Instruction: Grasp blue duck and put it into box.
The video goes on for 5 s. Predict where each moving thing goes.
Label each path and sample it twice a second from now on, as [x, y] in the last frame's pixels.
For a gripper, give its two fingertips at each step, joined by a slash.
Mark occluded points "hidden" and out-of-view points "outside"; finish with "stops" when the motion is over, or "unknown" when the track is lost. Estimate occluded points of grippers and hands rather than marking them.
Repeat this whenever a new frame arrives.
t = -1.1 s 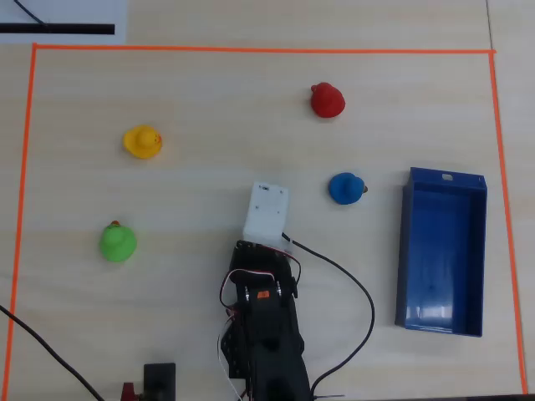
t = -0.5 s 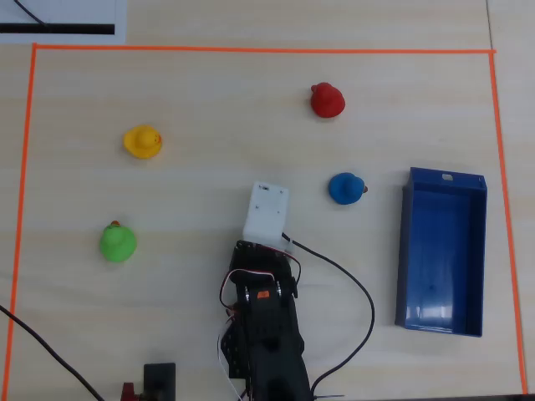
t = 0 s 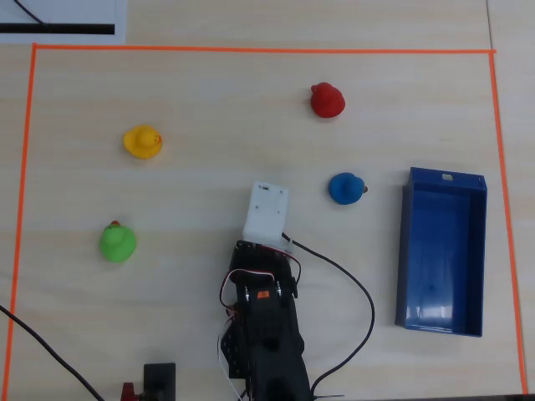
gripper: [255, 247]/[254, 247] [255, 247]/[254, 247] [255, 247]/[248, 245] [255, 247]/[253, 246] [329, 170]/[299, 154] [380, 174]/[349, 152] [372, 184]/[342, 162] [368, 191]/[337, 171] [367, 191]/[337, 170] [372, 188]/[341, 166] [366, 190]/[336, 170]

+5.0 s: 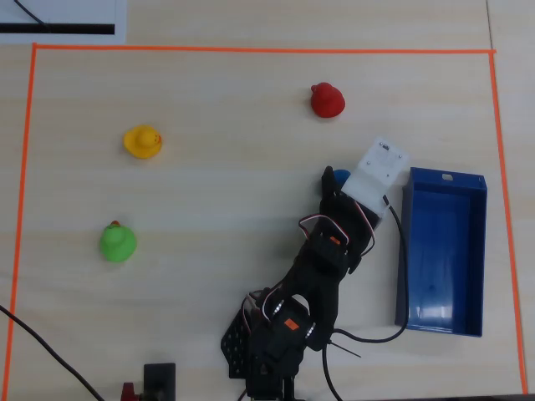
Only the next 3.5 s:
blue rubber duck: [344, 185] [362, 187] [420, 172] hidden hidden [453, 262] stops
gripper: [366, 190]/[336, 170] [364, 189]/[358, 185] [458, 180]/[453, 174] [461, 226]/[457, 221] [475, 197]/[454, 167] [314, 166]/[314, 166] [263, 237]/[263, 237] [265, 247]/[264, 247]

